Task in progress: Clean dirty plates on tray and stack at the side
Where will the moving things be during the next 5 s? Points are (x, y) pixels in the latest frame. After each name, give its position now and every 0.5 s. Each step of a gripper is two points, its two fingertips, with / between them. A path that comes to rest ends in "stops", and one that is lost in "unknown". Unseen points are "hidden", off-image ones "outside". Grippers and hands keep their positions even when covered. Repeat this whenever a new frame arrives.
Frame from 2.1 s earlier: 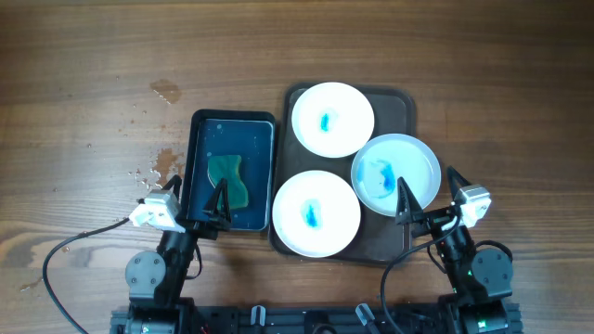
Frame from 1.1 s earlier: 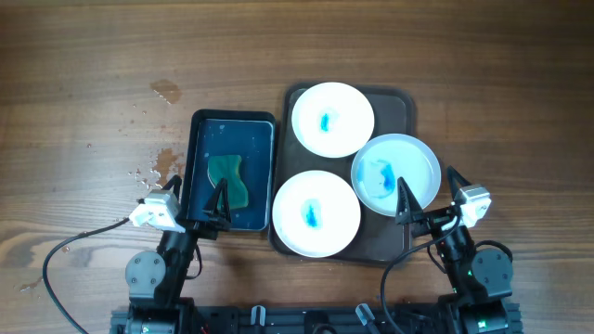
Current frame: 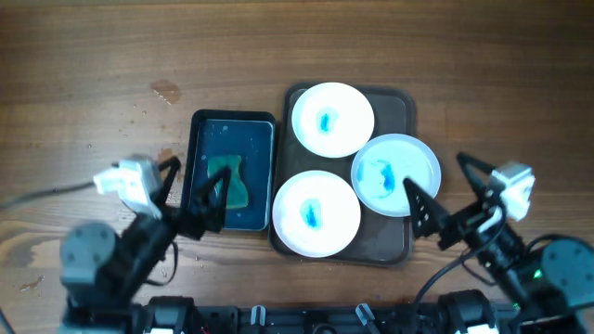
green sponge: (227, 182) (228, 183) (228, 186) (227, 196) (280, 181) (315, 193) (319, 197) (321, 199) (312, 198) (329, 192) (292, 193)
white plate: (316, 213) (316, 213) (316, 213) (316, 213) (316, 206) (316, 202) (317, 198) (319, 195) (318, 191) (318, 189) (313, 179)
pale blue plate: (395, 174) (395, 174) (395, 174) (395, 174) (400, 170) (402, 168) (404, 167) stops
white plate: (332, 120) (332, 120) (332, 120) (332, 120) (332, 120) (332, 120) (334, 117) (335, 115) (336, 113) (340, 108) (340, 108)
robot's left gripper: (179, 160)/(226, 169) (207, 183)/(249, 168) (221, 188)/(239, 181) (225, 183)/(225, 183) (251, 163)/(252, 163) (326, 187)/(326, 187) (313, 181)/(313, 181) (333, 203)/(334, 203) (295, 182)/(295, 182) (340, 186)/(340, 186) (296, 173)/(296, 173)
robot's right gripper: (408, 178)/(458, 154) (369, 178)/(391, 174) (369, 196)/(386, 197) (372, 219)/(385, 221) (355, 202)/(355, 202) (357, 198)/(358, 198) stops

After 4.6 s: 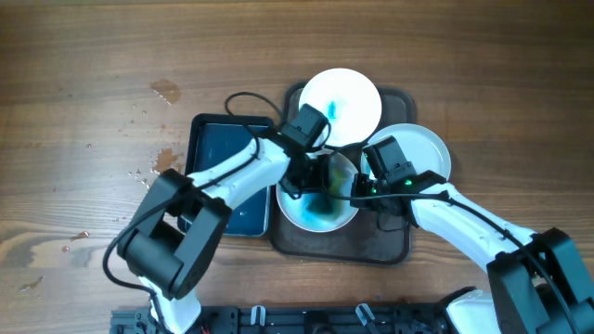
green sponge: (326, 193) (284, 193) (241, 193) (225, 193) stops
white plate: (317, 190) (312, 177) (307, 163) (279, 147) (252, 137) (252, 133) (253, 124) (262, 121) (391, 100) (476, 121) (477, 144)
robot's left gripper: (325, 189)/(325, 189) (282, 166)/(282, 166) (207, 187)/(234, 176) (146, 170)/(187, 141) stops
robot's right gripper: (359, 194)/(360, 194) (359, 194)/(359, 194) (362, 180)/(363, 180) (296, 126)/(296, 125) (281, 136)/(281, 136) (280, 132)/(280, 132) (278, 115)/(279, 114) (272, 118)/(272, 118) (381, 83)/(381, 83) (543, 167)/(543, 168) (480, 146)/(497, 159)

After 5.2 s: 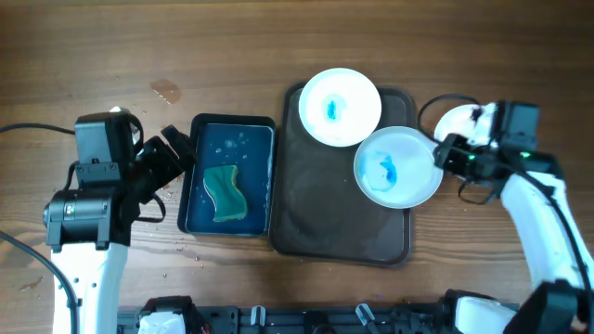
green sponge: (225, 193) (225, 193) (226, 196) (227, 197) (226, 196) (226, 203) (255, 178) (344, 177) (309, 178) (350, 182) (335, 177)
pale blue plate: (398, 167) (354, 183) (337, 190) (338, 191) (338, 191) (338, 191) (336, 188) (334, 186) stops
robot's left gripper: (146, 170)/(187, 141) (146, 170)/(187, 141) (185, 184)/(226, 161) (231, 203)/(235, 202) (224, 178)/(224, 178) (224, 197)/(230, 195) (243, 159)/(243, 159) (347, 176)/(347, 176) (303, 175)/(303, 175) (362, 182)/(363, 182) (306, 188)/(306, 188)
robot's right gripper: (436, 152)/(455, 160) (433, 175)/(434, 175) (385, 169)/(398, 171) (390, 166)/(401, 166) (391, 169)/(401, 170) (384, 185)/(394, 186) (369, 184)/(380, 185) (373, 186)/(373, 186) stops

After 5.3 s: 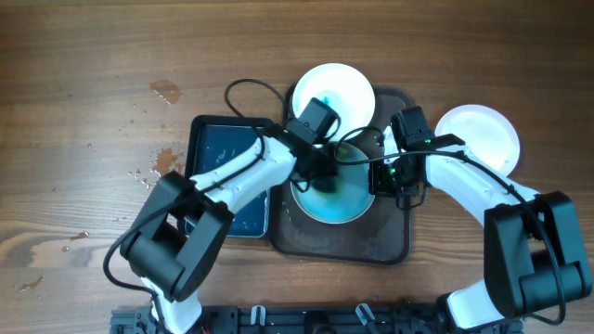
green sponge: (326, 173) (341, 199) (297, 199) (253, 199) (218, 199) stops
pale blue plate: (333, 182) (332, 186) (315, 181) (297, 175) (273, 163) (235, 135) (238, 134) (239, 134) (239, 134) (251, 128) (342, 111)
robot's left gripper: (332, 171)/(332, 171) (339, 197)/(339, 197) (282, 166)/(282, 166) (212, 195)/(226, 188) (143, 174)/(183, 141) (129, 184)/(167, 147) stops
robot's right gripper: (372, 189)/(372, 189) (372, 189)/(372, 189) (372, 189)/(372, 189) (383, 190)/(383, 190) (307, 145)/(307, 145) (270, 123)/(270, 123) (265, 128)/(266, 128) (260, 124)/(260, 123) (259, 123)/(260, 123) (282, 119)/(282, 118) (488, 89)/(489, 89)

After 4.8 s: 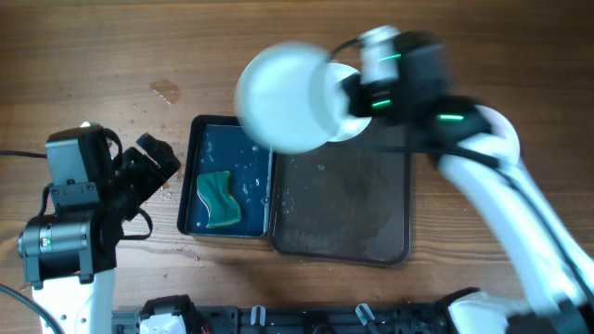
pale blue plate: (291, 96) (418, 132) (472, 145) stops
white plate: (333, 102) (333, 102) (333, 102) (337, 101) (337, 110) (337, 123) (342, 131) (339, 159) (338, 168) stops
robot's left gripper: (129, 184)/(167, 148) (129, 184)/(167, 148) (129, 184)/(167, 148) (129, 184)/(167, 148) (129, 184)/(167, 148) (129, 184)/(167, 148) (129, 184)/(167, 148) (129, 185)/(168, 148) (181, 199)/(211, 182) (233, 205)/(233, 205) (206, 198)/(230, 189)
robot's right gripper: (352, 79)/(352, 79) (521, 150)/(521, 150) (479, 115)/(497, 129) (360, 101)/(386, 99) (382, 110)/(383, 110) (368, 100)/(388, 97) (377, 115)/(378, 115) (379, 175)/(379, 175) (377, 158)/(392, 159) (378, 164)/(392, 164) (378, 164)/(392, 164)

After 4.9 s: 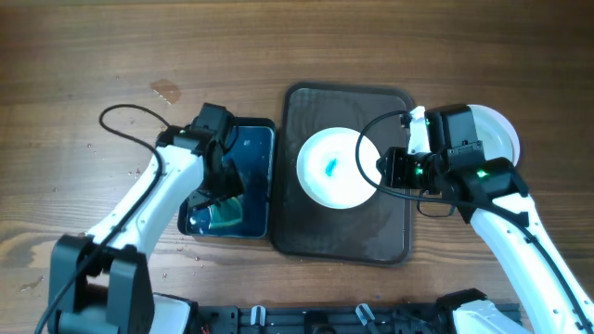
green sponge: (224, 206) (235, 199) (238, 197) (238, 183) (305, 135) (340, 167) (347, 167) (336, 169) (302, 171) (250, 167) (234, 185)
robot's left gripper: (211, 201)/(234, 193) (225, 188)/(226, 187) (234, 195)/(245, 191) (236, 175)/(237, 175) (303, 136)/(303, 136) (338, 163)/(338, 163) (316, 156)/(316, 156) (358, 174)/(358, 174) (294, 167)/(294, 167) (250, 157)/(251, 157) (202, 186)/(226, 174)
robot's right gripper: (378, 164)/(392, 164) (379, 164)/(391, 164) (380, 165)/(397, 167) (378, 159)/(389, 160) (375, 167)/(375, 167) (372, 168)/(372, 168) (372, 168)/(372, 168) (374, 170)/(374, 170) (367, 172)/(367, 172) (367, 172)/(367, 172) (388, 162)/(388, 162)

